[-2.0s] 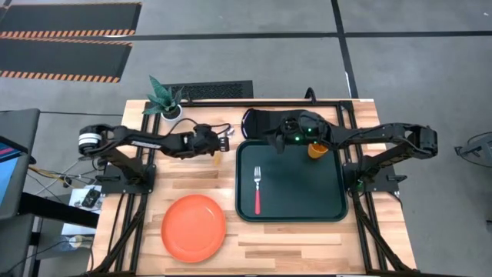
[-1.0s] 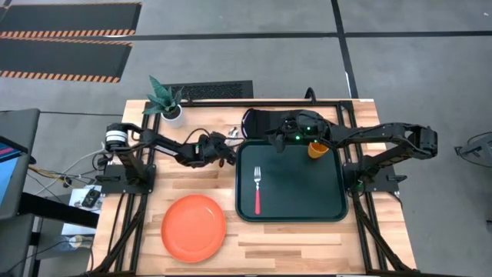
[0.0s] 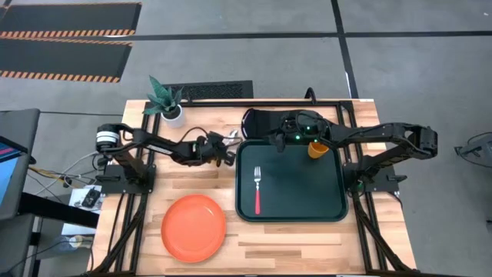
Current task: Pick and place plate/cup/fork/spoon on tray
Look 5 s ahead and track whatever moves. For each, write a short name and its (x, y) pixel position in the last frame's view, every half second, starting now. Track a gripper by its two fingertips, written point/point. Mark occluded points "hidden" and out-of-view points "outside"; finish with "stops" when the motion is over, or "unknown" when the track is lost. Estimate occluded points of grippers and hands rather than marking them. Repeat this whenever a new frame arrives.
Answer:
spoon with yellow handle: (223, 148) (226, 142) (226, 142) (227, 141) (227, 141) (226, 141) (235, 150) (246, 168) (249, 184) stops
robot's left gripper: (226, 146)/(227, 147) (228, 141)/(230, 141) (227, 134)/(228, 135) (228, 135)/(229, 136) (228, 135)/(229, 136) (229, 134)/(230, 135) (231, 139)/(236, 143) (217, 130)/(227, 137) (212, 124)/(221, 130) stops
robot's right gripper: (261, 137)/(264, 132) (254, 133)/(258, 130) (240, 123)/(245, 119) (236, 127)/(241, 124) (238, 120)/(242, 117) (239, 119)/(239, 119) (241, 120)/(241, 120) (247, 151)/(247, 151) (250, 161)/(250, 161) (245, 167)/(245, 167) (248, 165)/(248, 165)

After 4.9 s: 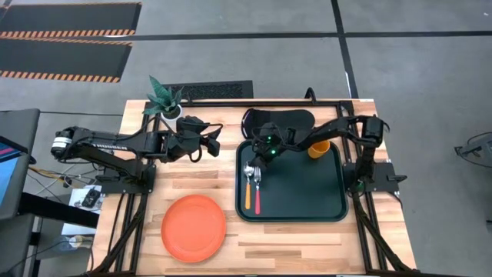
orange plate: (194, 228) (194, 228) (194, 228) (194, 228) (194, 228) (194, 228) (192, 227) (193, 230) (191, 235) (193, 232) (206, 225)
robot's left gripper: (210, 124)/(220, 130) (210, 124)/(220, 130) (210, 124)/(220, 130) (209, 125)/(219, 131) (209, 152)/(216, 161) (198, 179)/(203, 188) (194, 190)/(197, 197) (197, 191)/(201, 198) (191, 190)/(195, 201) (186, 197)/(188, 204) (188, 202)/(188, 202)
robot's right gripper: (248, 165)/(248, 165) (247, 165)/(248, 164) (247, 167)/(248, 164) (247, 169)/(248, 162) (249, 156)/(250, 149) (250, 150)/(251, 143) stops

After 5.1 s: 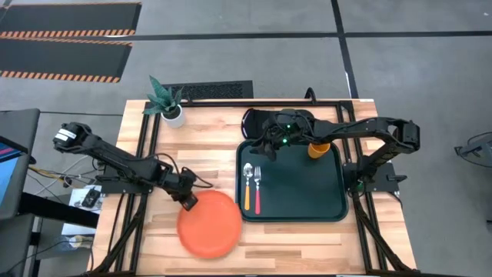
orange plate: (209, 224) (224, 191) (231, 174) (233, 168) (235, 165) (247, 163) (276, 175) (297, 185) (303, 189) (304, 187) (304, 185)
robot's left gripper: (192, 200)/(192, 200) (199, 180)/(199, 180) (203, 161)/(203, 161) (205, 156)/(205, 156) (206, 153)/(206, 153) (209, 152)/(212, 154) (214, 152)/(222, 160) (213, 143)/(221, 150) (212, 141)/(220, 147) stops
robot's right gripper: (249, 151)/(251, 146) (249, 152)/(251, 146) (247, 149)/(250, 143) (249, 150)/(251, 144) (255, 157)/(256, 155) (262, 154)/(262, 154) (292, 155)/(293, 155) (305, 161)/(305, 160) (305, 164)/(305, 164) (303, 162)/(301, 155) (291, 158)/(290, 148)

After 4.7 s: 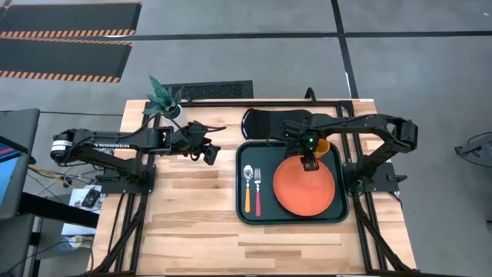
robot's left gripper: (212, 141)/(220, 147) (212, 139)/(220, 144) (204, 117)/(206, 121) (196, 120)/(199, 124) (201, 141)/(202, 145) (196, 145)/(198, 148) (195, 147)/(196, 151) (184, 138)/(186, 141) stops
robot's right gripper: (303, 164)/(301, 154) (279, 157)/(279, 148) (303, 140)/(302, 131) (325, 143)/(324, 134) (321, 146)/(320, 138) (312, 150)/(311, 143) (308, 152)/(308, 146) stops

